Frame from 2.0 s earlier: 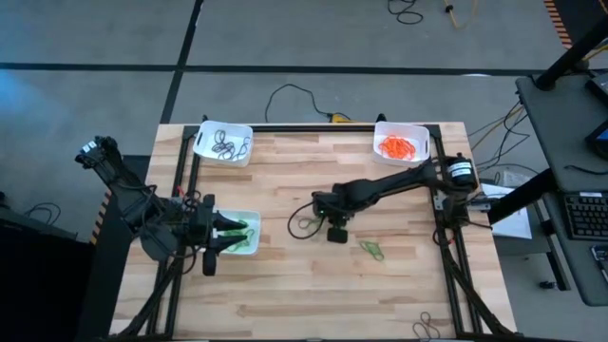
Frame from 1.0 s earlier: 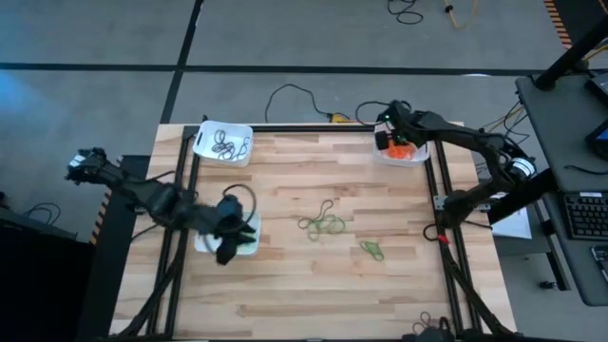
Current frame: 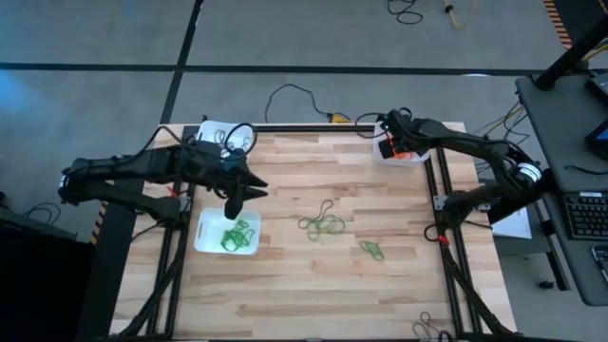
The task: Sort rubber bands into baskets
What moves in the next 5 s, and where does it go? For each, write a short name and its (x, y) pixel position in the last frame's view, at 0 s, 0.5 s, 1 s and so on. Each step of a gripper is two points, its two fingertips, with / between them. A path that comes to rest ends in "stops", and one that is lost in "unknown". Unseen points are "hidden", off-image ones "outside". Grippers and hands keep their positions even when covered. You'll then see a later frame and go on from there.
robot's left gripper: (267, 188)/(267, 195) (261, 223)/(260, 232) (283, 232)/(283, 238) (312, 243)/(312, 248) (313, 239)/(314, 243) (313, 234)/(313, 238) (310, 238)/(310, 242) (311, 239)/(311, 239) (306, 251)/(306, 251) (224, 251)/(224, 251) (229, 236)/(229, 236)
robot's right gripper: (402, 143)/(408, 140) (378, 182)/(384, 178) (360, 224)/(365, 217) (352, 246)/(354, 236) (361, 292)/(362, 280) (357, 296)/(359, 285) (353, 298)/(355, 287) (345, 302)/(348, 292) (344, 302)/(347, 291) (339, 294)/(342, 283) (339, 294)/(342, 284)

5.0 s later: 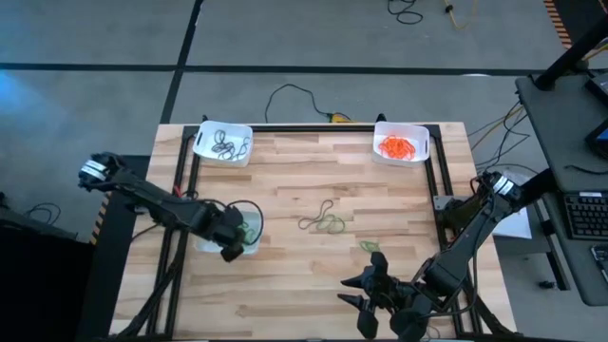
robot's left gripper: (229, 236)/(229, 236) (228, 237)/(231, 242) (240, 215)/(247, 234) (296, 210)/(302, 227) (319, 218)/(325, 236) (328, 221)/(329, 240) (323, 218)/(324, 234) (322, 225)/(322, 225) (305, 251)/(305, 251) (245, 237)/(245, 237) (224, 230)/(224, 230)
robot's right gripper: (339, 294)/(342, 284) (336, 286)/(340, 276) (338, 247)/(343, 238) (361, 237)/(367, 229) (373, 246)/(378, 238) (368, 265)/(372, 258) (369, 264)/(372, 260) (369, 264)/(371, 260) (369, 262)/(370, 258) (365, 254)/(367, 250) (360, 251)/(364, 244)

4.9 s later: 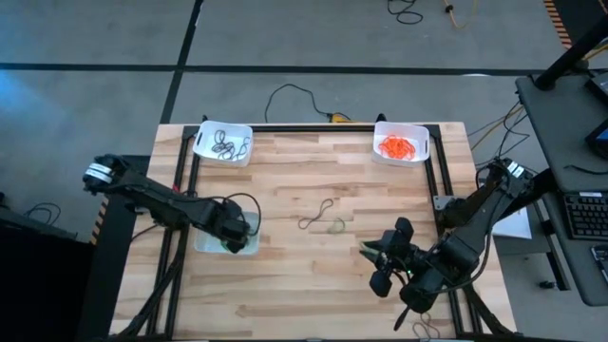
green rubber band: (336, 226) (336, 226) (336, 226) (336, 226) (336, 226) (332, 224) (308, 231) (290, 238) hidden hidden hidden
robot's left gripper: (226, 230)/(226, 230) (231, 226)/(238, 235) (311, 228)/(314, 243) (333, 226)/(336, 239) (330, 225)/(334, 237) (328, 227)/(328, 228) (300, 234)/(300, 234) (254, 233)/(254, 233) (288, 233)/(290, 240) (287, 238)/(288, 244) (286, 237)/(286, 238)
robot's right gripper: (361, 250)/(364, 244) (362, 258)/(367, 247) (362, 260)/(367, 248) (368, 272)/(373, 258) (369, 272)/(373, 259) (369, 272)/(373, 259) (368, 270)/(372, 257) (361, 259)/(365, 246) (359, 257)/(364, 244) (357, 262)/(363, 249) (357, 264)/(362, 252)

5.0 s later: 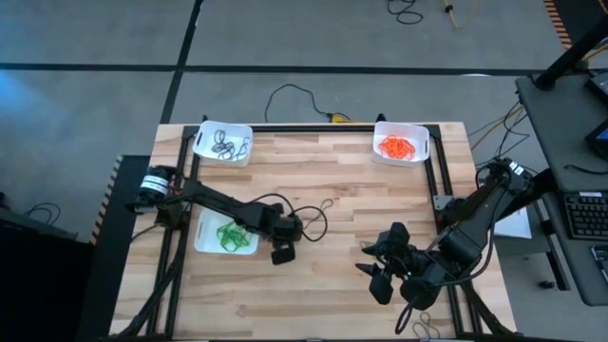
green rubber band: hidden (260, 224) (239, 232) stops
robot's left gripper: (286, 237)/(286, 238) (261, 227)/(261, 227) (225, 232)/(225, 232) (221, 238)/(223, 240) (228, 219)/(235, 233) (308, 232)/(314, 249) (348, 234)/(350, 248) (364, 235)/(364, 249) (360, 244)/(359, 246) (356, 230)/(356, 230) (320, 215)/(320, 216)
robot's right gripper: (357, 264)/(362, 252) (357, 263)/(362, 251) (355, 259)/(360, 246) (353, 254)/(359, 243) (355, 252)/(361, 240) (383, 263)/(388, 250) (398, 272)/(403, 259) (400, 253)/(407, 242) (396, 234)/(403, 225) (393, 228)/(399, 219) (381, 236)/(385, 225)

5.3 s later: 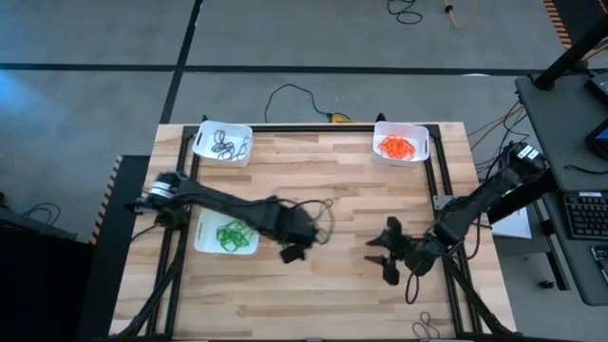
green rubber band: (315, 234) hidden hidden hidden (228, 232) (228, 232) (228, 232) (228, 232) (228, 232) hidden hidden
robot's left gripper: (287, 228)/(287, 228) (230, 223)/(230, 223) (219, 228)/(220, 229) (230, 212)/(240, 224) (290, 219)/(297, 234) (320, 230)/(321, 243) (325, 228)/(326, 241) (320, 231)/(320, 239) (321, 241)/(321, 241) (262, 241)/(262, 241) (232, 231)/(232, 231)
robot's right gripper: (365, 256)/(367, 244) (356, 261)/(358, 249) (343, 247)/(346, 237) (339, 239)/(343, 228) (353, 239)/(357, 226) (362, 258)/(365, 246) (360, 269)/(364, 257) (358, 272)/(362, 260) (361, 267)/(364, 255) (355, 254)/(359, 241) (348, 243)/(352, 231)

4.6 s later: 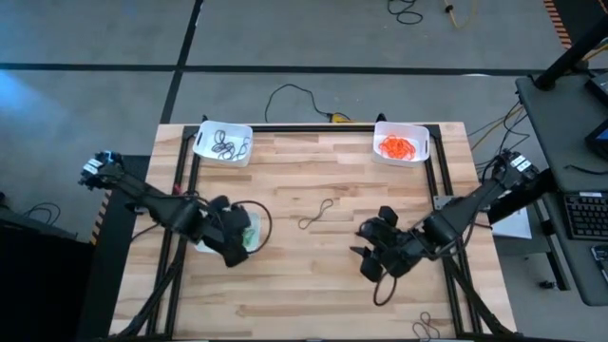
black rubber band: (316, 214) (316, 214) (316, 214) (316, 214) (316, 214) (310, 209) (291, 196) (264, 173) (236, 150) hidden hidden
robot's left gripper: (245, 232)/(245, 232) (232, 232)/(232, 232) (294, 211)/(297, 219) (317, 205)/(323, 217) (313, 212)/(318, 221) (308, 218)/(308, 218) (288, 189)/(288, 189) (239, 148)/(239, 148) (234, 145)/(235, 145) (237, 141)/(246, 147) (244, 159)/(252, 168)
robot's right gripper: (352, 248)/(356, 236) (348, 244)/(352, 232) (347, 247)/(352, 235) (357, 265)/(359, 252) (359, 263)/(362, 250) (359, 258)/(362, 244) (361, 257)/(363, 243) (358, 241)/(359, 226) (326, 175)/(332, 163) (322, 175)/(329, 166) (315, 220)/(321, 210)

